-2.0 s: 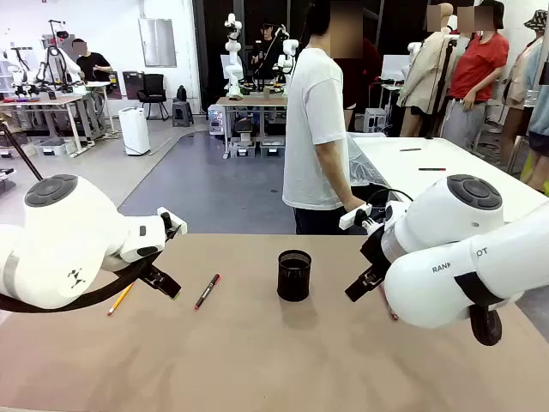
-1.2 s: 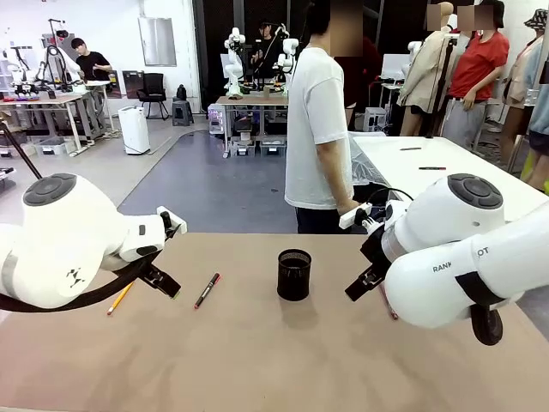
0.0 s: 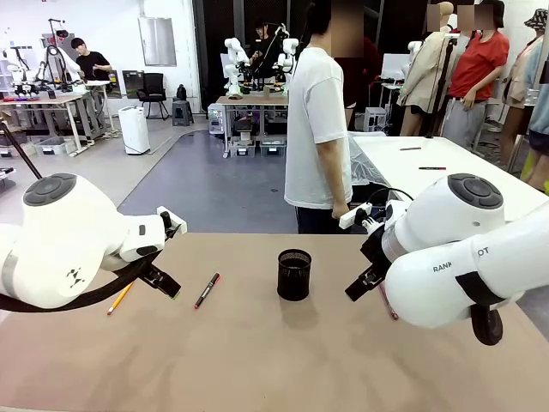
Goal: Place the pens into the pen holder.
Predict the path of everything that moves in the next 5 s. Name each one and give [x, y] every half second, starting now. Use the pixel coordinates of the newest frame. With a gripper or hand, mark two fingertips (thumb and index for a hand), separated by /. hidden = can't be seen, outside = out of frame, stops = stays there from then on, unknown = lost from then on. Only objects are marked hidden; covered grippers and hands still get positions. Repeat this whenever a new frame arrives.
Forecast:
robot's left gripper: [174, 295]/[147, 277] [174, 296]/[147, 278] [190, 301]/[164, 286] [184, 254]/[166, 241] [154, 237]/[144, 219] [130, 230]/[123, 212] [129, 230]/[121, 212] [119, 223]/[114, 206] [114, 210]/[111, 194] [115, 205]/[110, 189] [116, 204]/[111, 188]
robot's right gripper: [377, 276]/[350, 297] [377, 277]/[349, 297] [359, 281]/[331, 299] [372, 244]/[350, 260] [406, 216]/[391, 229] [428, 210]/[417, 223] [428, 212]/[417, 226] [428, 203]/[418, 214] [432, 190]/[426, 200] stops

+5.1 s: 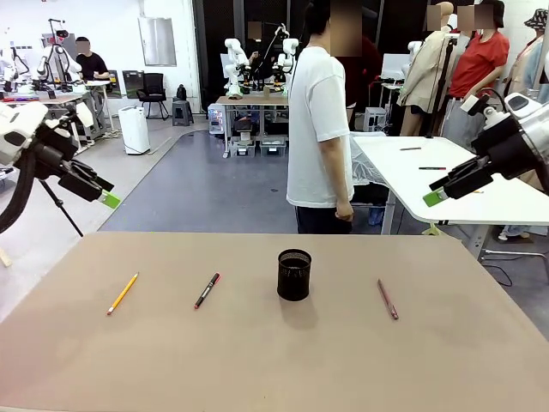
reddish-brown pen: [410, 149] [410, 149] [410, 149] [410, 149] [410, 149] [410, 149] [410, 149] [396, 147] [379, 145] [383, 147] [392, 154]
hand on the left: [353, 217]/[349, 221] [351, 217]/[346, 220] [350, 215]/[346, 218] [350, 215]/[345, 218] [344, 217]/[340, 221] [334, 217]/[329, 221] [333, 217]/[329, 221] [354, 187]/[353, 191] [381, 146]/[383, 151] [385, 148]/[388, 153] [392, 154]/[395, 158]
hand on the right: outside outside outside outside [374, 148]/[381, 147] [401, 144]/[407, 146] [402, 148]/[409, 149] [388, 146]/[394, 148] [371, 143]/[375, 146] [375, 145]/[379, 148] [393, 151]/[397, 154]
robot's left gripper: [116, 204]/[111, 188] [116, 204]/[111, 189] [116, 204]/[111, 189] [116, 204]/[111, 189] [116, 204]/[111, 189] [134, 225]/[124, 210] [178, 266]/[157, 249] [207, 277]/[185, 261] [207, 279]/[184, 263] [224, 300]/[200, 286] [231, 295]/[205, 283]

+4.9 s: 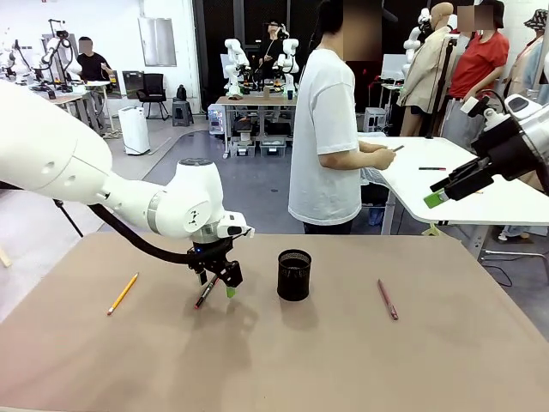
black marker with red cap: [207, 291] [207, 291] [207, 292] [208, 294] [225, 276] [250, 234] [270, 196] [281, 203] [297, 221] [305, 234] [302, 239]
black marker with red cap: [432, 169] [432, 169] [406, 164] [380, 160] [377, 158] [374, 156] [365, 152] hidden [373, 134] stops
yellow pencil: [460, 191] [460, 191] [460, 191] [460, 191] [460, 191] [460, 191] [454, 188] [411, 162] [373, 137] stops
reddish-brown pen: [393, 151] [390, 166] [388, 161] [385, 155] [378, 157] [375, 155] [367, 152] hidden [373, 134] stops
hand on the left: [393, 151]/[395, 155] [389, 165]/[392, 169] [389, 160]/[391, 164] [388, 155]/[390, 160] [386, 154]/[388, 158] [409, 164]/[413, 169] [444, 182]/[452, 186] [411, 162]/[418, 162] [372, 154]/[373, 159] [363, 190]/[358, 196] [360, 205]/[355, 211]
hand on the right: [384, 148]/[388, 151] [426, 163]/[433, 166] [403, 157]/[408, 161] [379, 151]/[383, 155] [373, 152]/[377, 155] [372, 151]/[376, 155] [365, 150]/[369, 154] outside [375, 132]/[379, 135] stops
robot's left gripper: [231, 295]/[205, 283] [229, 293]/[204, 282] [223, 289]/[207, 283] [215, 289]/[211, 287] [235, 275]/[232, 275] [253, 225]/[250, 226] [276, 186]/[273, 187] [277, 190]/[274, 190] [304, 218]/[301, 217] [308, 227]/[305, 226] [304, 233]/[302, 232]

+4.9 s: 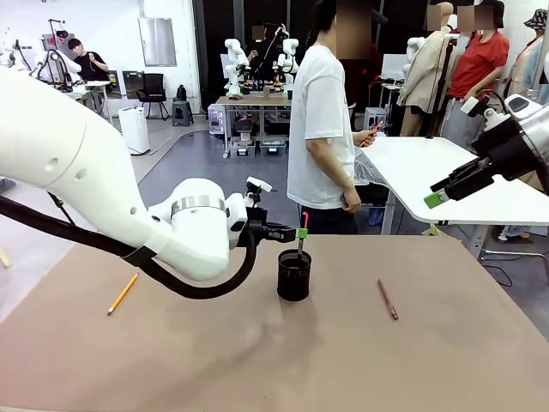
black marker with red cap: [302, 239] [300, 239] [302, 255] [299, 269] [295, 277] stops
black marker with red cap: [370, 134] [377, 134] [362, 146] [343, 158] [329, 166] [331, 173] [318, 183] [284, 217] [283, 247] [291, 274] [291, 274]
yellow pencil: [370, 136] [374, 137] [361, 149] [344, 159] [329, 168] [337, 176] [348, 183] [355, 185] [350, 185] [341, 185] [317, 185]
reddish-brown pen: [371, 133] [376, 135] [362, 146] [345, 156] [331, 165] [342, 173] [349, 183] [355, 184] [350, 183] [342, 183] [322, 184]
hand on the left: [359, 206]/[353, 212] [365, 202]/[360, 207] [361, 170]/[361, 175] [347, 156]/[348, 162] [326, 165]/[326, 171] [327, 171]/[329, 177] [311, 175]/[313, 181] [273, 200]/[277, 208] [285, 198]/[286, 208] [309, 188]/[306, 199] [311, 182]/[312, 188]
hand on the right: [373, 131]/[376, 136] [379, 133]/[382, 137] [364, 142]/[367, 146] [344, 153]/[346, 159] [329, 165]/[326, 172] [338, 174]/[333, 181] [346, 182]/[340, 191] [353, 182]/[346, 192] [348, 182]/[340, 191] [340, 183]/[331, 191] [320, 184]/[315, 191]
robot's left gripper: [305, 233]/[302, 232] [303, 233]/[301, 232] [304, 234]/[298, 232] [303, 234]/[287, 227] [283, 231]/[266, 221] [242, 235]/[229, 222] [197, 206]/[187, 196] [172, 182]/[165, 173] stops

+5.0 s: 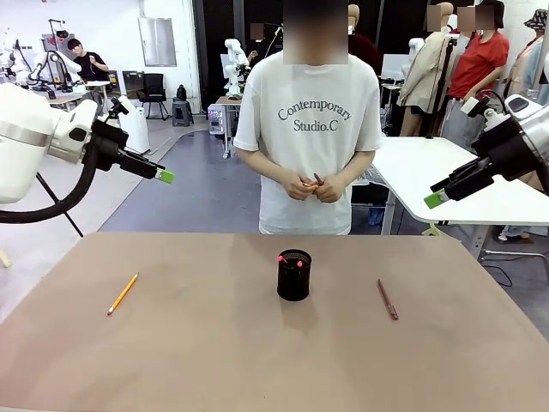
yellow pencil: [317, 185] [302, 212] [287, 238] [278, 254] [278, 254] [278, 254] [279, 254] stops
reddish-brown pen: [322, 184] [333, 185] [345, 186] [345, 187] [329, 190] [306, 197] [292, 234] [291, 263] stops
hand on the left: [311, 182]/[312, 188] [296, 201]/[292, 208] [282, 220]/[272, 229] [279, 222]/[260, 235] [303, 202]/[296, 210] [297, 190]/[298, 195] [278, 207]/[274, 213] [297, 219]/[288, 223] [285, 226]/[280, 231] [276, 230]/[271, 235] [263, 230]/[259, 236]
hand on the right: [320, 184]/[315, 191] [332, 185]/[326, 193] [343, 186]/[338, 195] [344, 186]/[339, 194] [332, 189]/[327, 196] [338, 208]/[337, 215] [355, 227]/[358, 233] [363, 229]/[366, 235] [365, 229]/[368, 235] [360, 229]/[363, 235] [350, 229]/[352, 235]
robot's left gripper: [172, 179]/[164, 170] [169, 184]/[160, 176] [135, 216]/[120, 208] [117, 234]/[96, 227] [121, 247]/[99, 238] [121, 248]/[99, 239] [122, 272]/[98, 263] [125, 283]/[100, 274] [136, 281]/[110, 274] [143, 283]/[116, 276] [140, 285]/[120, 279]

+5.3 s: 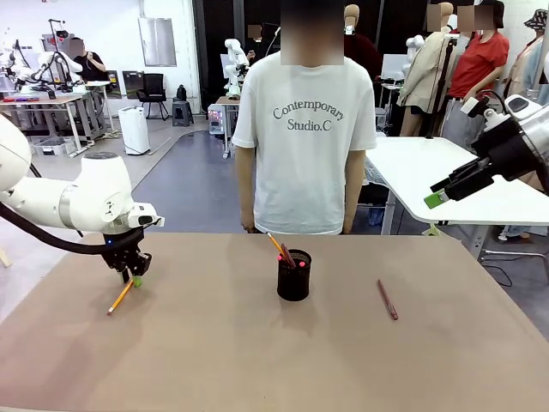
yellow pencil: [123, 294] [120, 293] [127, 283] [142, 251] [159, 226] [176, 201] [176, 203] [197, 198] [232, 192] [274, 197] [292, 200]
robot's left gripper: [136, 285]/[124, 281] [131, 284]/[128, 283] [142, 270]/[140, 270] [157, 236]/[156, 237] [166, 199]/[166, 200] [180, 184]/[179, 184] [182, 187]/[182, 186] [185, 187]/[185, 186] [236, 176]/[236, 175] [282, 186]/[281, 184] [293, 188]/[293, 186]

